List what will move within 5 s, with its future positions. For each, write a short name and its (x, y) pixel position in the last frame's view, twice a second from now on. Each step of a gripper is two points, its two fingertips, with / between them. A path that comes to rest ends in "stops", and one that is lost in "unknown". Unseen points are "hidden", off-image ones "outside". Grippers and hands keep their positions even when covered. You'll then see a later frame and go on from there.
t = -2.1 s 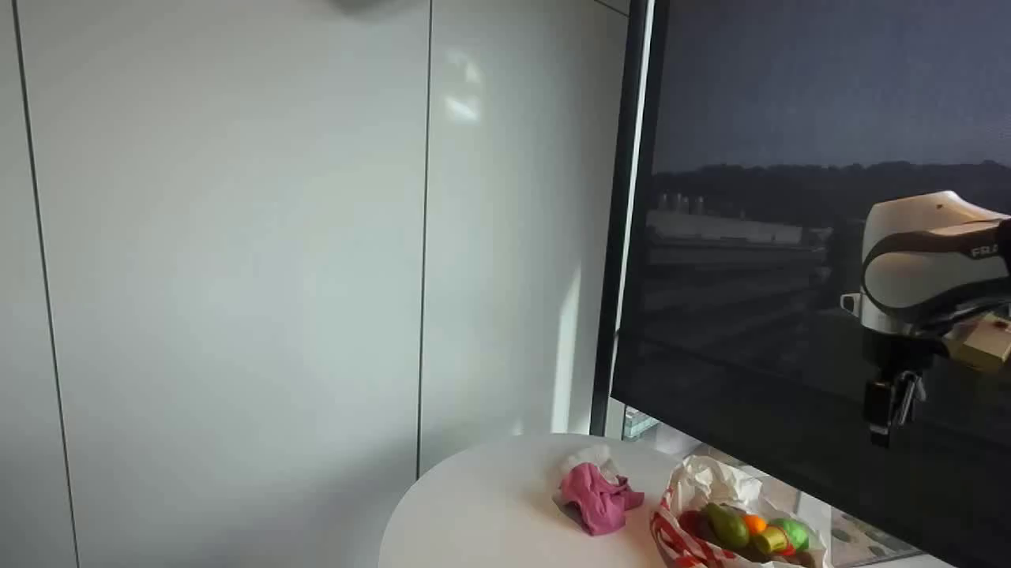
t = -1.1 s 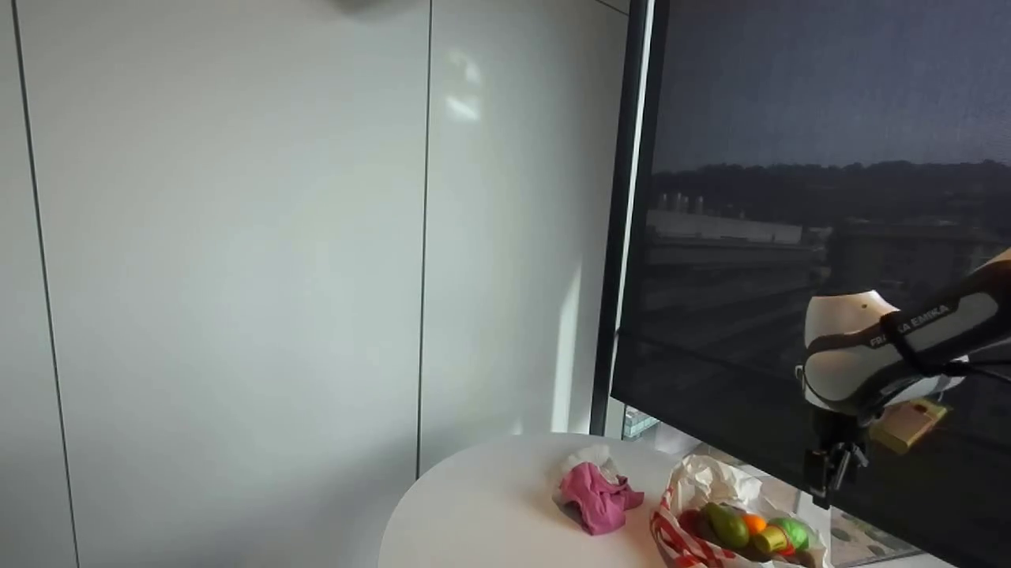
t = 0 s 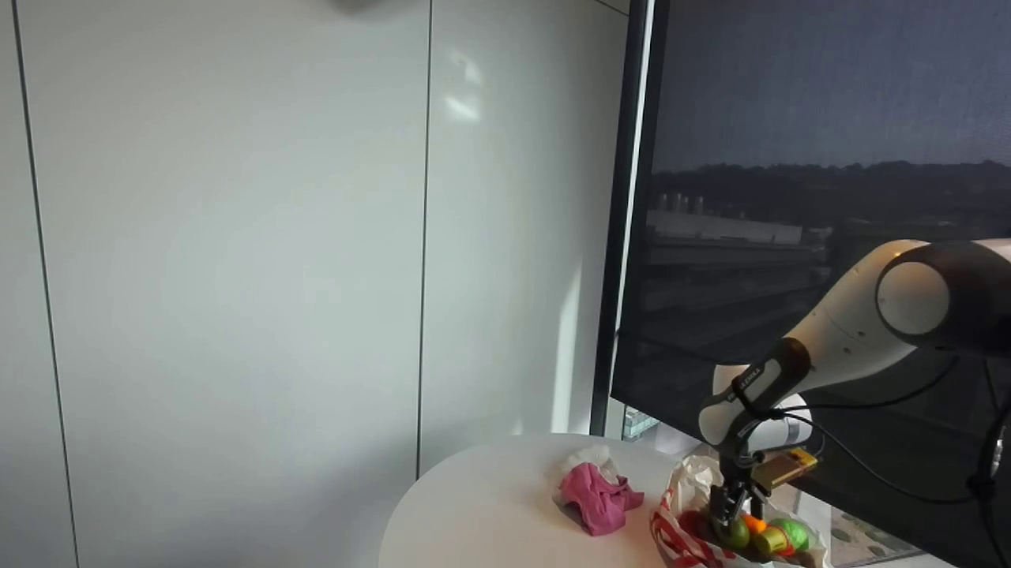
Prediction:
dark green mango: (725, 525) (725, 526) (729, 526) (725, 518) (688, 514) (658, 524) (645, 534) (637, 534) stops
gripper: (756, 517)/(728, 533) (745, 519)/(719, 535) (745, 523)/(727, 537) (741, 510)/(724, 526) (697, 509)/(682, 527) (662, 511)/(649, 531) (655, 528)/(642, 550) (653, 499)/(635, 527) (732, 463)/(708, 485) (809, 496)/(775, 513) (800, 521)/(762, 530)

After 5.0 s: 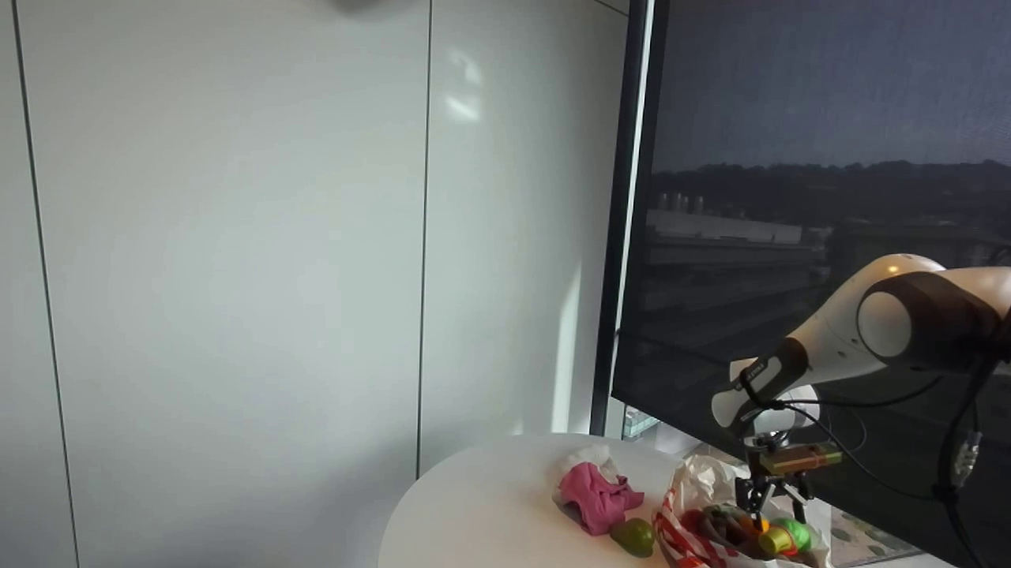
small yellow tub: (774, 541) (774, 541) (775, 541) (776, 537) (772, 530) (761, 524) (717, 524) (678, 555) hidden hidden hidden
gripper: (800, 521)/(762, 530) (796, 533)/(762, 543) (794, 533)/(763, 548) (794, 536)/(769, 552) (785, 543)/(774, 551) (773, 530)/(764, 540) (724, 533)/(718, 544) outside outside outside (703, 520)/(694, 558)

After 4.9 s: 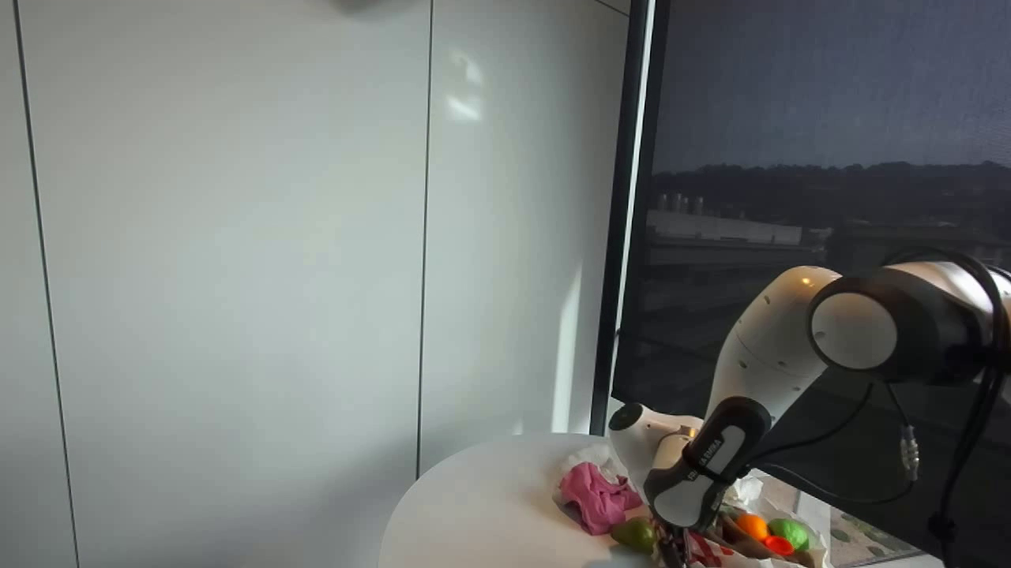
light green round fruit: (788, 535) (788, 535) (788, 535) (788, 535) (788, 535) (788, 535) (789, 535) (790, 535) (772, 511) (714, 493) (676, 523)
gripper: (695, 529)/outside (764, 472)/(740, 497) (794, 493)/(756, 502) (804, 517)/(764, 522) (815, 528)/(774, 531) (816, 532)/(775, 534) (812, 532)/(773, 534) (807, 532)/(777, 534) (791, 509)/(763, 513) (731, 472)/(709, 483) (673, 505)/(656, 523)

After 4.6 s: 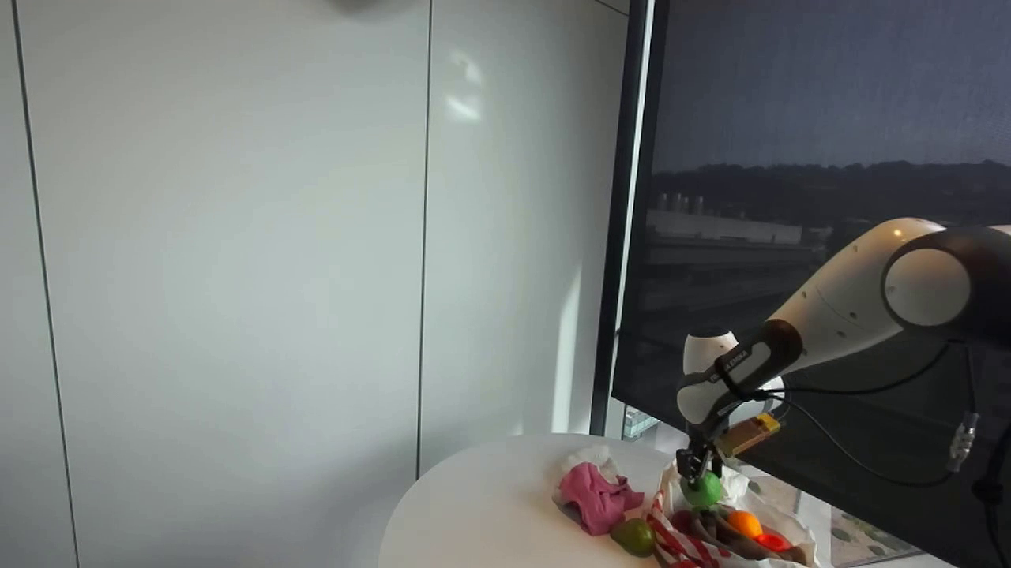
light green round fruit: (701, 489) (670, 532) (644, 561) (639, 565) (633, 565) (622, 566) stops
gripper: (716, 475)/(696, 487) (667, 513)/(652, 533) (651, 549)/outside (639, 541)/outside (670, 490)/(654, 520) (764, 470)/(736, 490) (778, 511)/(741, 521) (772, 510)/(733, 515) (775, 518)/(736, 521) (772, 521)/(734, 523) (774, 527)/(742, 528)

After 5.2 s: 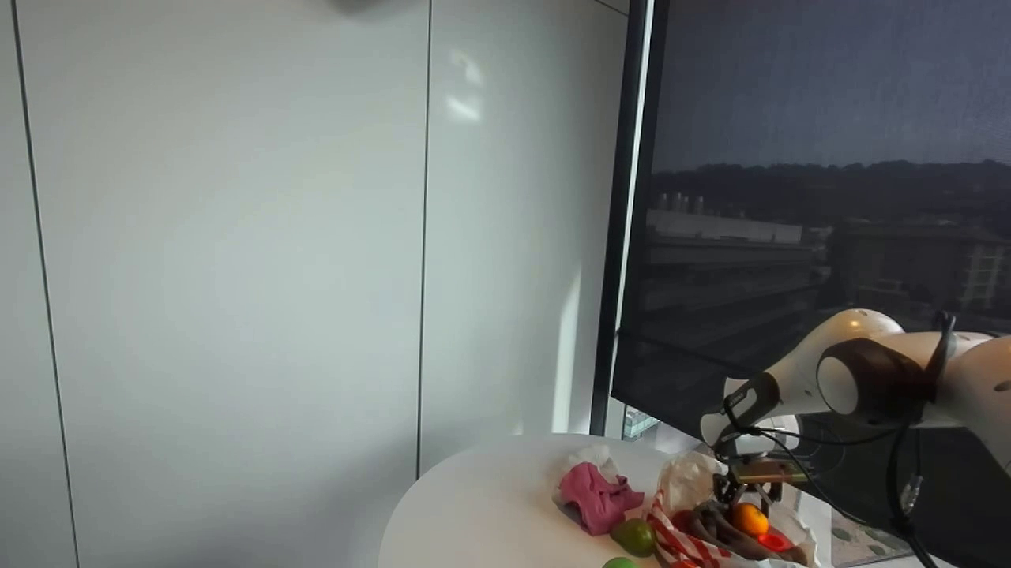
orange fruit: (750, 521) (702, 483) (643, 510) (624, 545) (616, 552) (611, 554) stops
gripper: (764, 515)/(733, 516) (715, 474)/(688, 480) (652, 494)/(628, 508) (630, 528)/(609, 549) (619, 541)/(600, 563) (619, 518)/(595, 543) (677, 461)/(649, 478) (761, 490)/(728, 505) (774, 515)/(741, 529) (768, 530)/(737, 544) (760, 537)/(731, 551)

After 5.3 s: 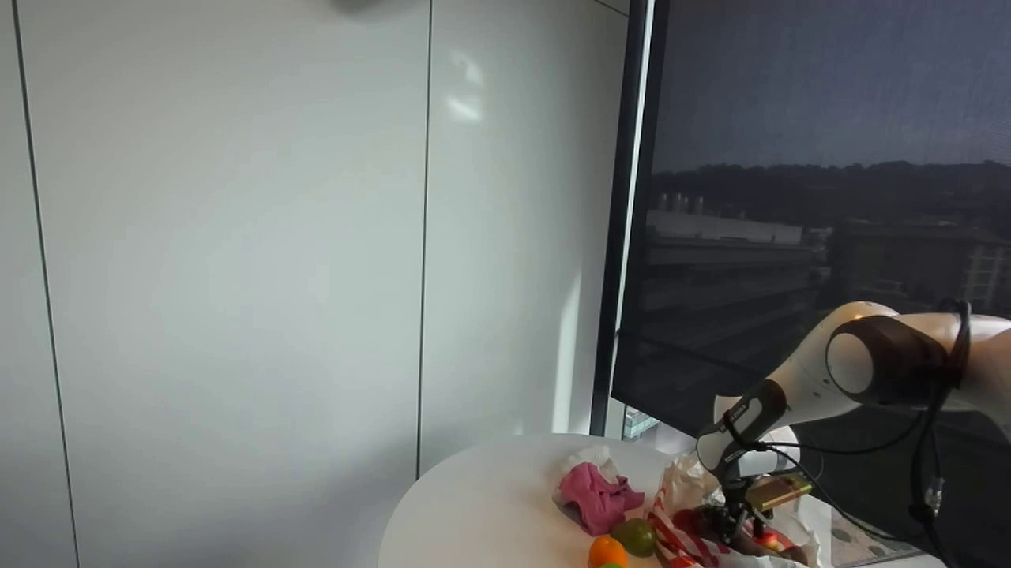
brown plush toy: (746, 544) (754, 539) (749, 520) (738, 476) (723, 464) (722, 505) (734, 550) (731, 566) hidden hidden hidden
gripper: (758, 537)/(732, 550) (753, 540)/(742, 544) (744, 515)/(740, 517) (730, 453)/(726, 456) (709, 447)/(706, 450) (709, 487)/(707, 492) (729, 559)/(730, 563) outside outside outside outside

